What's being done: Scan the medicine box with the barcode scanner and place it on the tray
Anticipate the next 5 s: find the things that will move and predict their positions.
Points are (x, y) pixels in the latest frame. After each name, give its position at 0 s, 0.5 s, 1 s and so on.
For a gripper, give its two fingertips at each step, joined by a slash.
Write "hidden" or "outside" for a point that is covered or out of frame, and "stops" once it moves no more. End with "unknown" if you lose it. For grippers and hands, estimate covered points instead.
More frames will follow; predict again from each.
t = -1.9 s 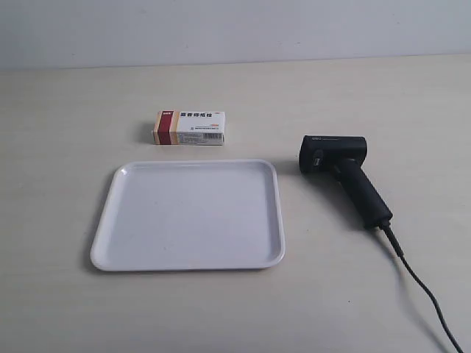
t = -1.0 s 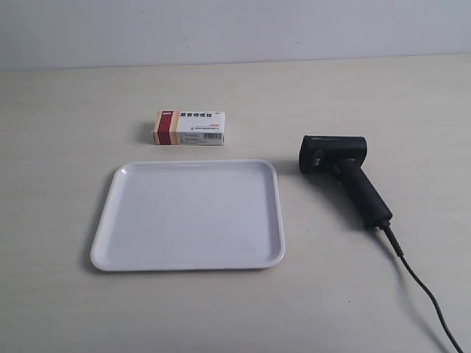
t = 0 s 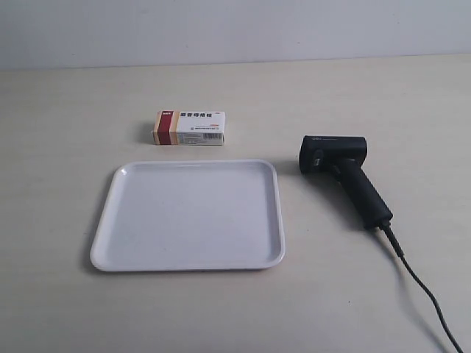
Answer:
white and red medicine box: (189, 128) (189, 128) (190, 128) (193, 128) (193, 135) (192, 143) (192, 148) (193, 148) (192, 159) (190, 176) (188, 181)
black barcode scanner: (347, 178) (347, 178) (347, 178) (347, 178) (347, 178) (347, 178) (347, 178) (352, 178) (372, 178) (378, 178) (375, 180)
robot's left gripper: outside (155, 93)/(156, 93) (173, 96)/(194, 135) (193, 120)/(202, 141) (202, 73)/(205, 100) (191, 135)/(194, 172) (192, 136)/(195, 173) (193, 134)/(197, 170) (193, 140)/(196, 177) (196, 169)/(194, 206) (195, 168)/(192, 205)
robot's right gripper: outside outside outside outside outside (345, 150)/(384, 144) (341, 167)/(382, 162) (321, 170)/(360, 166) (341, 162)/(377, 156) (346, 179)/(387, 162) (348, 179)/(389, 162)

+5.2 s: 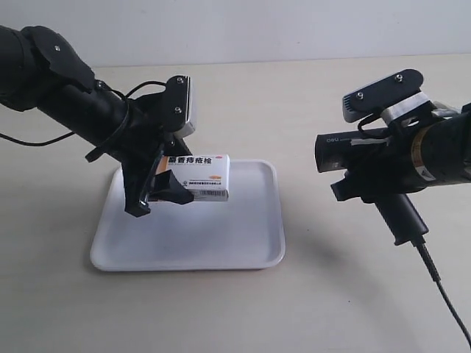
white and red medicine box: (188, 178) (189, 174) (195, 190) (192, 206) stops
black barcode scanner: (373, 182) (373, 173) (359, 184) (353, 195) (361, 191) stops
robot's left gripper: (194, 165)/(191, 201) (198, 161)/(194, 197) (201, 189)/(203, 219) (197, 193)/(201, 228) (194, 158)/(203, 210) (172, 98)/(173, 100) (107, 70)/(109, 72) outside outside outside outside
robot's right gripper: (345, 179)/(385, 161) (346, 170)/(386, 151) (331, 183)/(369, 168) (328, 197)/(363, 183) (322, 192)/(379, 178) (382, 46)/(414, 42) (468, 136)/(469, 136) (453, 171)/(453, 171) stops

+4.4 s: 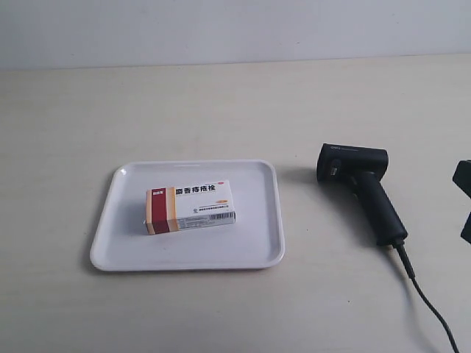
robot's right gripper: (452, 171)/(453, 171) (452, 171)/(453, 171) (452, 171)/(453, 171) (452, 171)/(453, 171) (449, 171)/(449, 171) (447, 171)/(447, 171) (429, 204)/(430, 204) outside outside outside outside

